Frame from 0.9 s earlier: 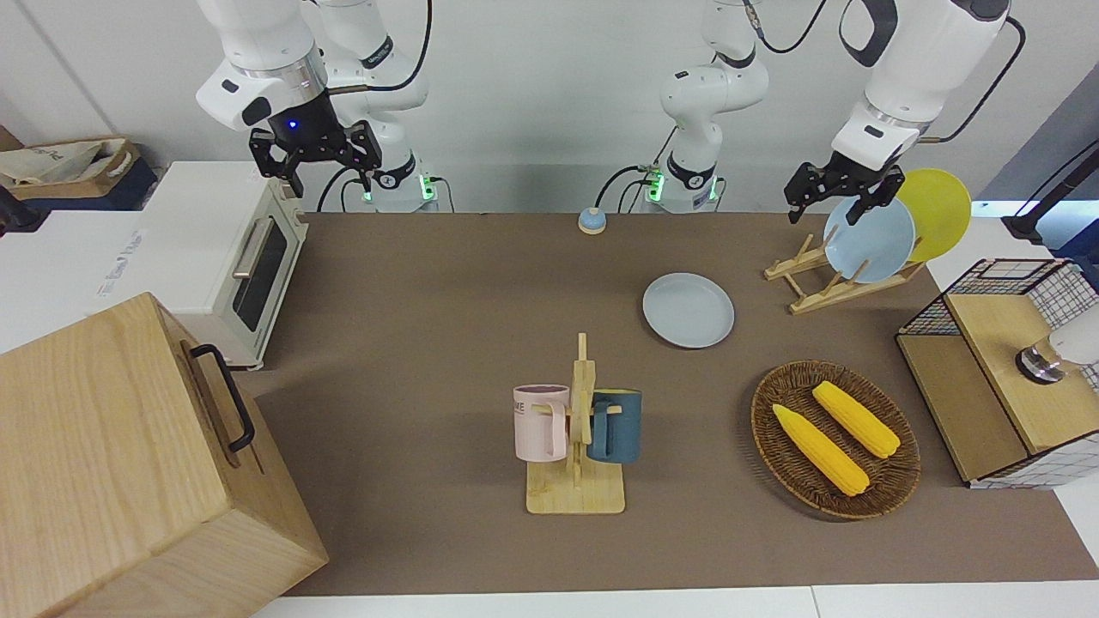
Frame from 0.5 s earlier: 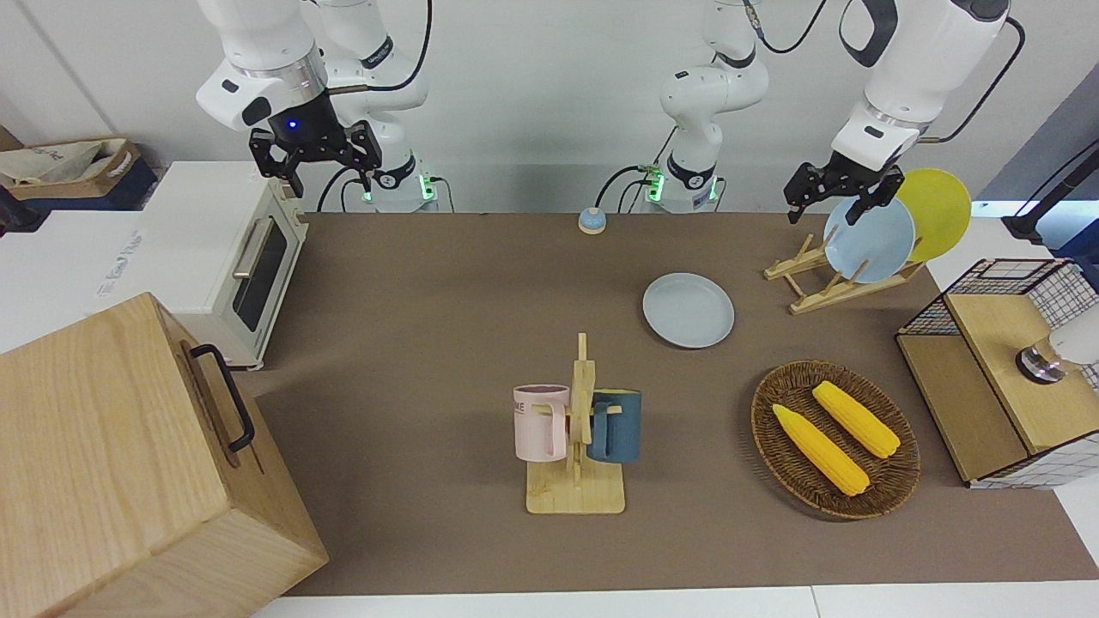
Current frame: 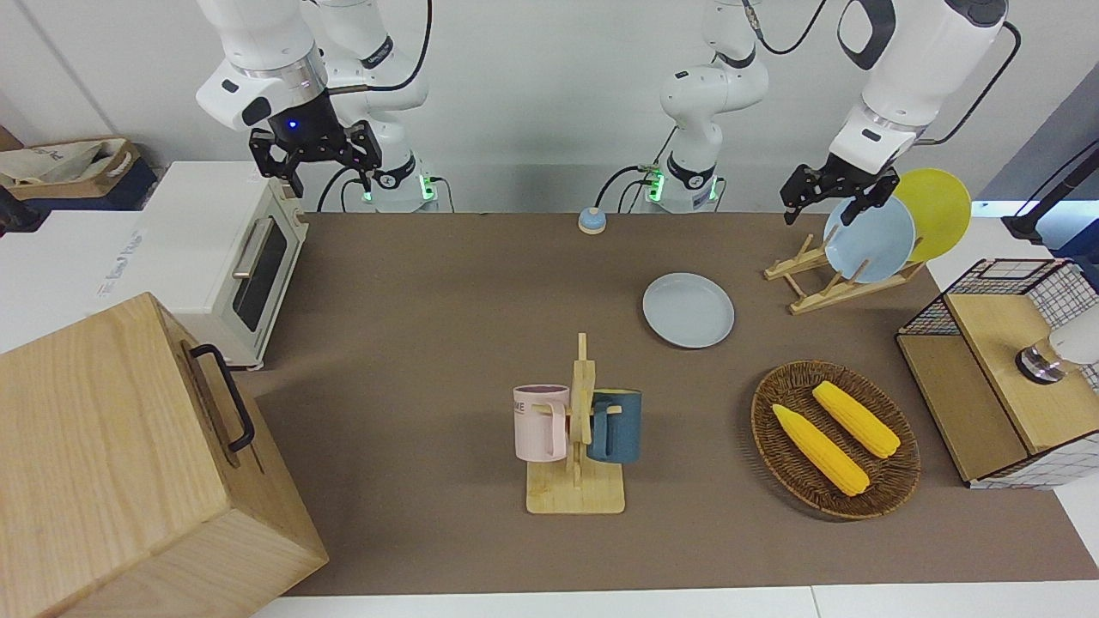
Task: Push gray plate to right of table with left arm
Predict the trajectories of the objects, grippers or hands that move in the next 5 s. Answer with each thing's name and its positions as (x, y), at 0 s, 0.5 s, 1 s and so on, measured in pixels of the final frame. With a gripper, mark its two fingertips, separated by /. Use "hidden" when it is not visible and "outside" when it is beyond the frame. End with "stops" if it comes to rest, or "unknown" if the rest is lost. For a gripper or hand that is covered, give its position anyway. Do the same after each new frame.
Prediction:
gray plate: (689, 311) (689, 311) (689, 311) (689, 311) (689, 311) (689, 311) (688, 310) (680, 306) (659, 305) (627, 307) (515, 306)
right gripper: (788, 223)/(845, 225) (771, 241)/(824, 241) (740, 278)/(789, 278) (723, 287)/(769, 287) (702, 292)/(745, 294) (703, 295)/(744, 297) (706, 301)/(738, 302) (709, 302)/(723, 303) (694, 303)/(699, 305) (663, 305)/(668, 307) (555, 302)/(560, 302)

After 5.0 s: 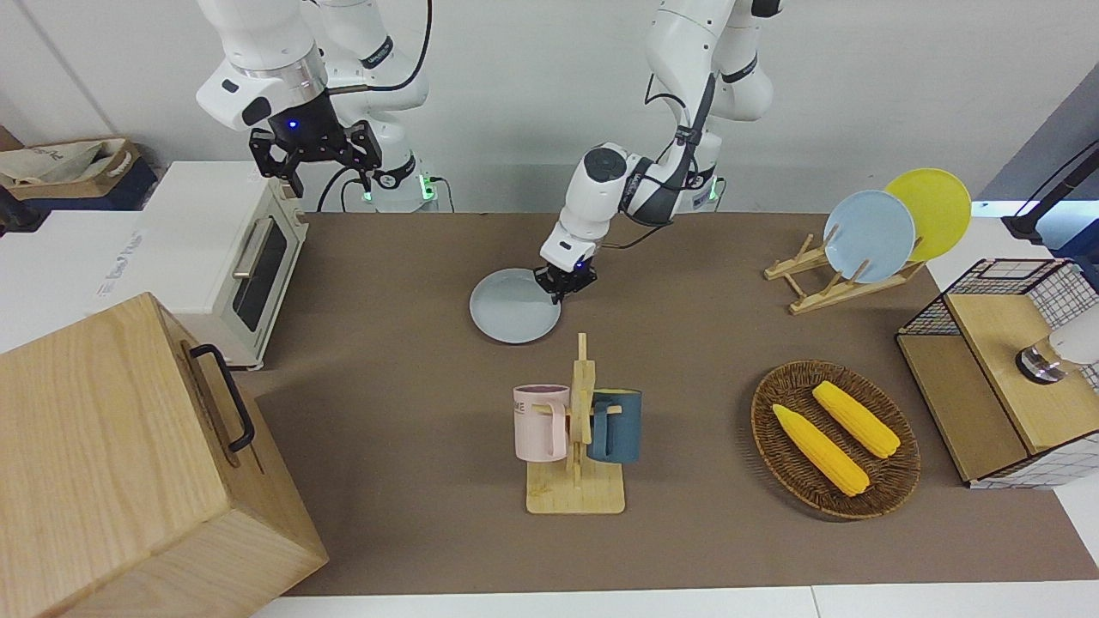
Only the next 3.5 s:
gray plate: (515, 306) (481, 311) (453, 309) stops
right gripper: (555, 302)/(560, 302) (520, 305)/(525, 307) (493, 304)/(498, 304) (479, 306)/(494, 306) (477, 307)/(514, 307) (529, 308)/(574, 306) (615, 288)/(663, 288) (701, 269)/(752, 270)

